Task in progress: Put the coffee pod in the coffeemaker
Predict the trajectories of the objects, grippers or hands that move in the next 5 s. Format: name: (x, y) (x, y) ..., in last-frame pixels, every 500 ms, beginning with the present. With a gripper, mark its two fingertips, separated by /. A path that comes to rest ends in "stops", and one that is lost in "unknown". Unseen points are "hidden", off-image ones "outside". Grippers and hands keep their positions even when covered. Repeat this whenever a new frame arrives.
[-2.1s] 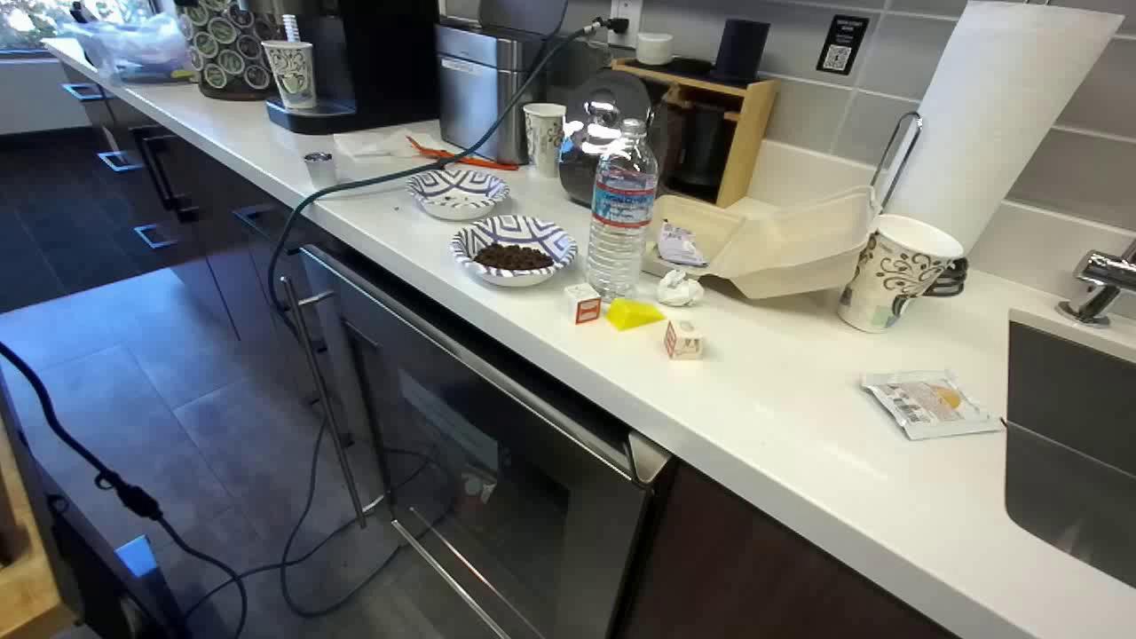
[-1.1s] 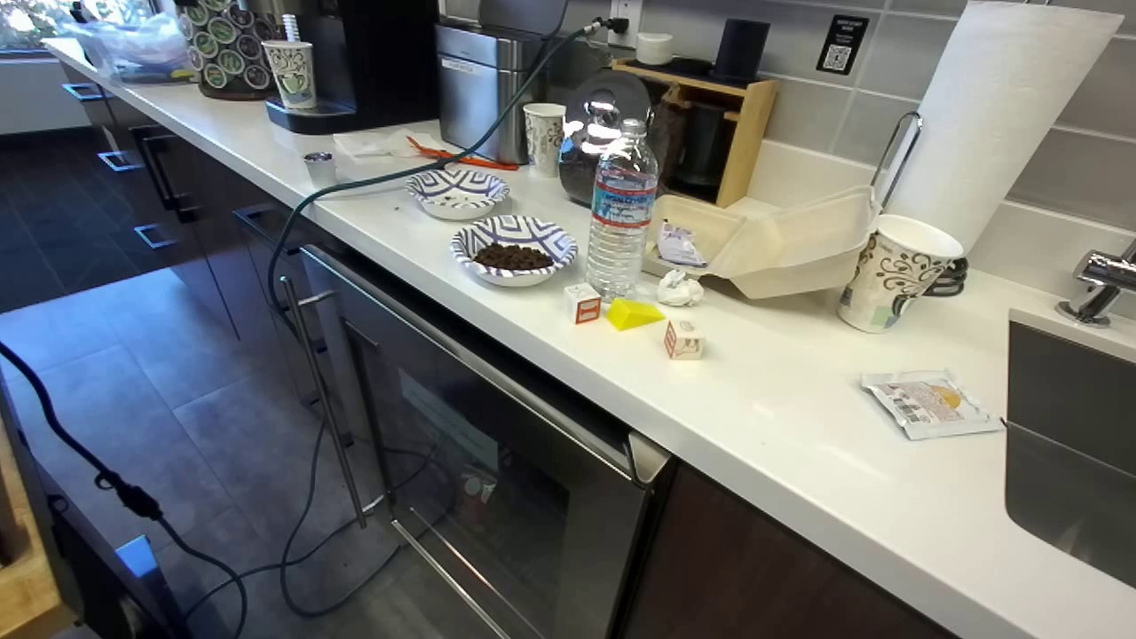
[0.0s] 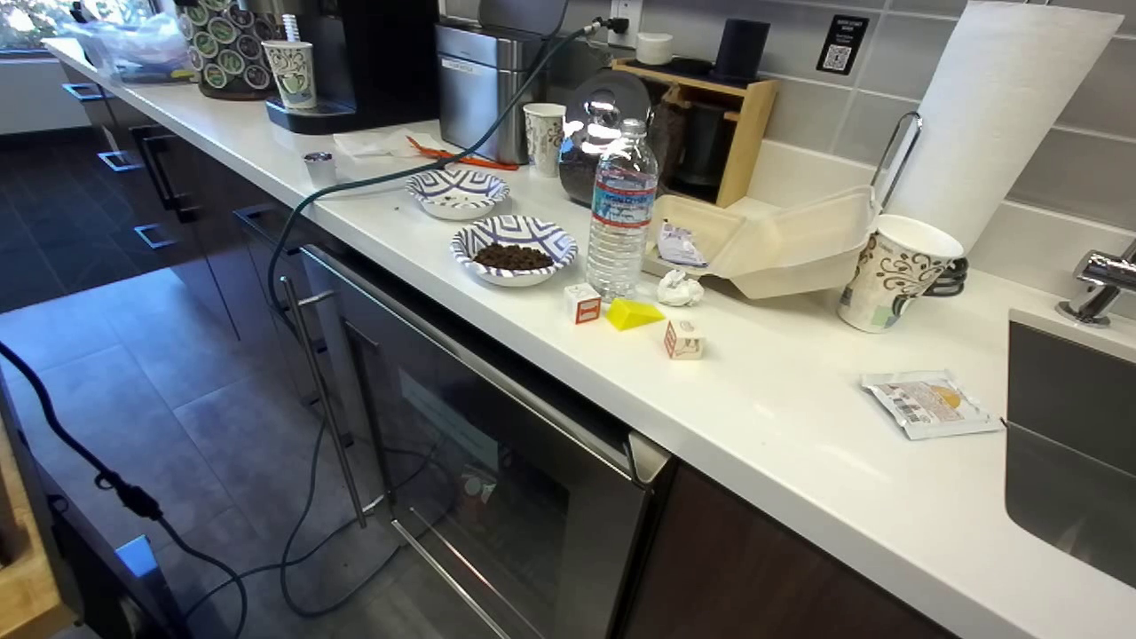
coffee pod: (321, 169) (321, 169) (321, 169) (321, 169) (321, 169) (321, 169) (321, 169) (321, 169) (321, 169) (319, 163) (283, 94)
black robot gripper: outside outside outside (268, 100)/(241, 83) (283, 118)/(259, 102) (297, 140)/(276, 126) (311, 155)/(290, 141) (321, 161)/(302, 148) (325, 166)/(309, 154) (325, 162)/(310, 151) (291, 90)/(275, 81)

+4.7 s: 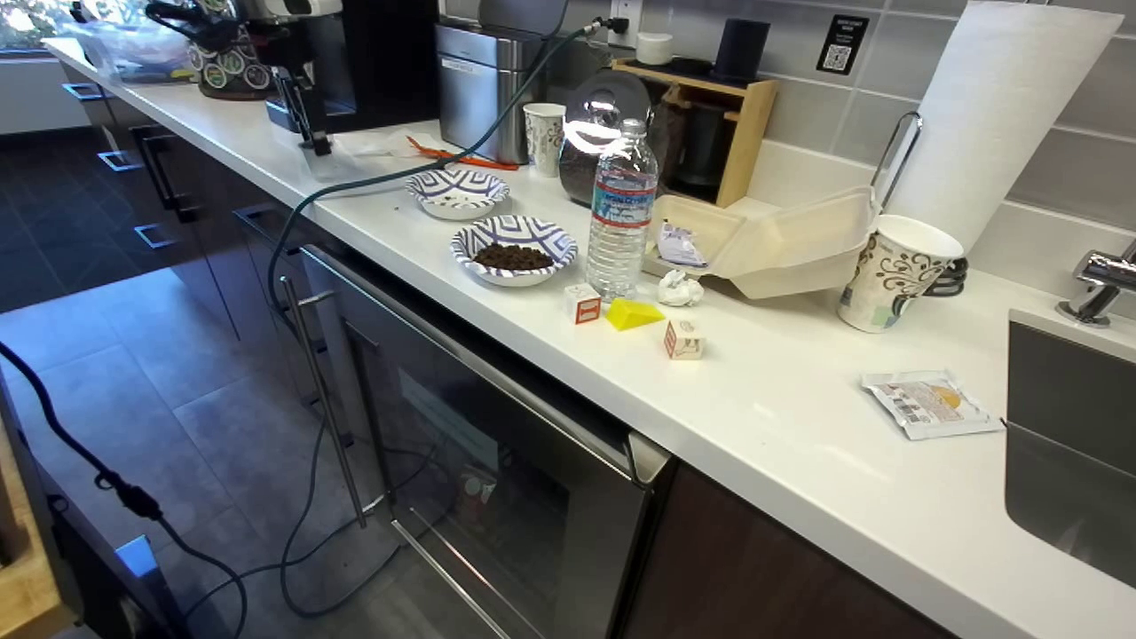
coffee pod: (316, 158) (254, 38) hidden hidden hidden hidden hidden hidden hidden hidden hidden
black robot gripper: (323, 154)/(307, 144) (263, 33)/(247, 26) outside outside outside outside outside outside outside outside outside

